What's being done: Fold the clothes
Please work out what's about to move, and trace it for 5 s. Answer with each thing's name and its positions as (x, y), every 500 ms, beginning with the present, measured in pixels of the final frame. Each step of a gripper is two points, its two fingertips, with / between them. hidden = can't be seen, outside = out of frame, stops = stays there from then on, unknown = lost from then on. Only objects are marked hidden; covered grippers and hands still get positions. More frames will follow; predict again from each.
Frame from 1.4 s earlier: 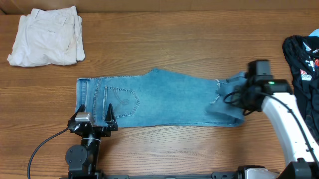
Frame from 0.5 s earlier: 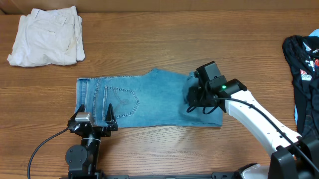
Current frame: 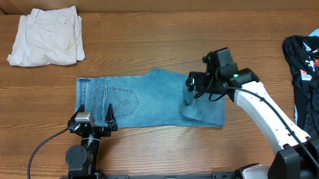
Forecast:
robot's right gripper: (187, 83)/(208, 85) (187, 97)/(207, 97) (200, 103)/(200, 103) (218, 97)/(218, 97) (233, 97)/(233, 97) (211, 96)/(211, 96) (177, 105)/(190, 105) (187, 80)/(198, 81) (183, 90)/(184, 90) (186, 87)/(186, 87) (192, 81)/(193, 81)

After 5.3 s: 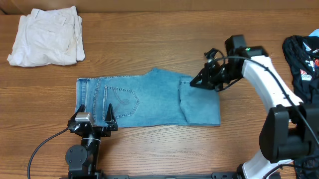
blue jeans: (148, 99) (148, 99) (148, 99) (148, 99) (148, 99) (148, 99) (149, 99) (170, 97) (179, 95) (172, 97) (168, 97)
robot's right gripper: (191, 86)/(191, 86) (187, 111)/(188, 111) (191, 111)/(191, 111) (216, 83)/(235, 93) (217, 96)/(235, 106) (209, 103)/(222, 110) (214, 107)/(214, 108) (237, 103)/(237, 103) (235, 92)/(235, 92) (199, 95)/(202, 96) (185, 89)/(196, 91)

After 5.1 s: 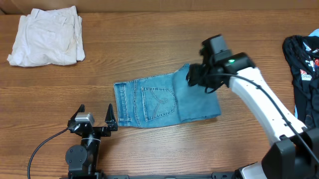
robot's left gripper: (84, 105)/(110, 104) (84, 105)/(110, 104) (84, 105)/(110, 104) (84, 105)/(110, 104) (84, 105)/(110, 104) (84, 105)/(110, 104) (84, 105)/(110, 104) (92, 100)/(118, 105) (91, 98)/(118, 104) (92, 82)/(118, 86) (103, 95)/(124, 94)
robot's right gripper: (187, 79)/(201, 82) (181, 83)/(184, 84) (190, 82)/(192, 83) (196, 84)/(201, 87) (197, 106)/(202, 110) (205, 80)/(215, 86) (217, 60)/(233, 70) (246, 63)/(262, 77) (271, 72)/(291, 92) stops

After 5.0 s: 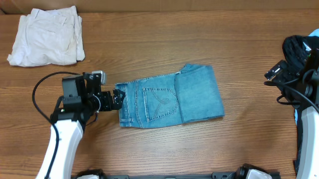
blue jeans: (170, 97) (170, 97) (170, 97) (171, 97) (163, 96) (151, 94) (139, 92) (140, 92) (147, 91) (151, 91) (151, 92)
robot's left gripper: (103, 95)/(124, 94) (112, 103)/(129, 100) (120, 102)/(133, 98) (125, 106)/(129, 105) (118, 107)/(118, 107) (82, 91)/(82, 90) (96, 77)/(96, 77) (124, 73)/(124, 73) (138, 70)/(139, 70) (152, 74)/(152, 74) (165, 90)/(167, 90)

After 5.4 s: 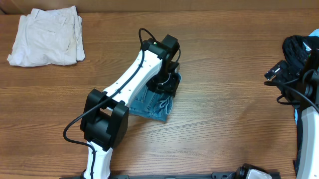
blue jeans: (152, 92) (152, 92) (154, 92) (155, 91) (155, 91) (155, 91) (155, 91) (158, 91) (162, 89) (149, 57) (121, 29)
robot's left gripper: (162, 93)/(174, 96) (164, 70)/(176, 73) (156, 71)/(157, 72) (175, 85)/(175, 85) (156, 74)/(162, 75) (114, 70)/(131, 70) (128, 89)/(141, 84) (138, 91)/(150, 86) (147, 87)/(147, 86) (131, 59)/(132, 59) (103, 32)/(105, 32)

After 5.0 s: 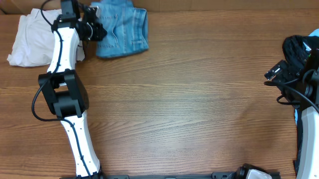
blue jeans: (121, 29) (98, 24) (75, 20) (63, 19) (49, 22) (43, 27) (45, 32) stops
folded white garment: (48, 38) (47, 39) (45, 39) (43, 39) (40, 39) stops
robot's left gripper: (103, 32)/(105, 32) (75, 20)/(77, 20) (55, 20)/(56, 20) (48, 23)/(49, 22) (30, 30)/(31, 29) (29, 40)/(31, 37) (31, 57)/(40, 44) (12, 37)/(30, 18) (26, 6)/(28, 5) (45, 31)/(48, 29) (36, 17)/(39, 15)

